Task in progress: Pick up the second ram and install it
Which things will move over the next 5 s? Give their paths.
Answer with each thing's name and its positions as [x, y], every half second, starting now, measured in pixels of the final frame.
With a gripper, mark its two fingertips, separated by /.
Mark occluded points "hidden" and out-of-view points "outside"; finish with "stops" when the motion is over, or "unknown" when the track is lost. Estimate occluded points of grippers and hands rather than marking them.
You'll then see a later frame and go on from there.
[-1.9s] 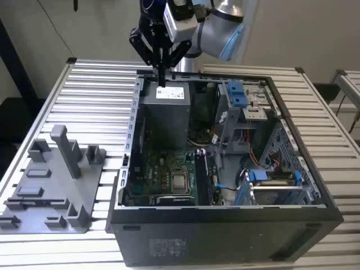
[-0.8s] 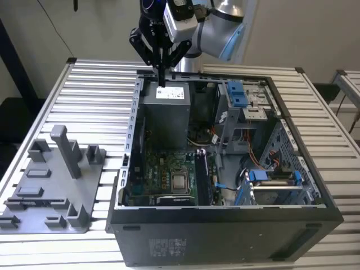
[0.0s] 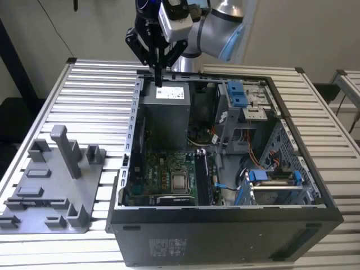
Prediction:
black two-finger robot gripper: [157, 87]/[160, 87] [150, 87]/[153, 87] [143, 87]/[146, 87] [135, 86]/[139, 86] [129, 86]/[132, 86] [122, 86]/[125, 86] [115, 86]/[118, 86] [109, 86]/[112, 86] [102, 86]/[106, 86] [96, 86]/[99, 86] [89, 86]/[93, 86]

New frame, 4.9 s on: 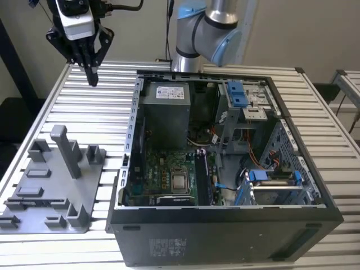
black two-finger robot gripper: [91, 86]/[94, 86] [83, 86]/[86, 86] [73, 86]/[77, 86] [63, 86]/[66, 86] [56, 86]/[60, 86] [48, 86]/[51, 86] [39, 86]/[42, 86] [35, 86]/[39, 86] [33, 86]/[36, 86] [31, 87]/[35, 87] [30, 89]/[33, 89]

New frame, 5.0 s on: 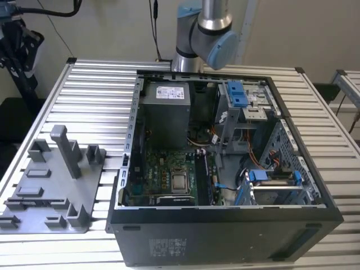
black two-finger robot gripper: [30, 89]/[33, 89] [28, 95]/[31, 95] [26, 100]/[29, 100] [24, 105]/[27, 105] [22, 109]/[25, 109] [21, 112]/[24, 112] [19, 114]/[23, 114] [18, 117]/[21, 117] [16, 121]/[19, 121] [14, 124]/[17, 124] [12, 126]/[16, 126]

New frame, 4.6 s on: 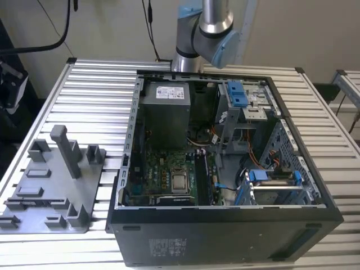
black two-finger robot gripper: [13, 124]/[17, 124] [12, 126]/[15, 126] [11, 129]/[14, 129] [9, 131]/[13, 131] [8, 132]/[12, 132] stops

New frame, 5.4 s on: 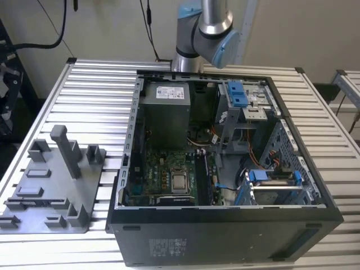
black two-finger robot gripper: [7, 134]/[10, 133] [7, 134]/[10, 133] [7, 135]/[10, 134] [7, 136]/[10, 134] [7, 136]/[10, 135] [7, 137]/[10, 135] [8, 138]/[10, 136] [9, 138]/[11, 137] [10, 139]/[12, 137] stops

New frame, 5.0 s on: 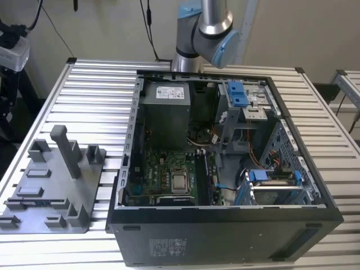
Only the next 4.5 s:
black two-finger robot gripper: [12, 141]/[13, 138] [13, 141]/[14, 139] [14, 141]/[15, 139] [14, 142]/[15, 140] [15, 142]/[16, 140] [15, 142]/[16, 140] [12, 145]/[18, 136] [10, 148]/[20, 133] [8, 150]/[21, 131] [7, 151]/[21, 130]

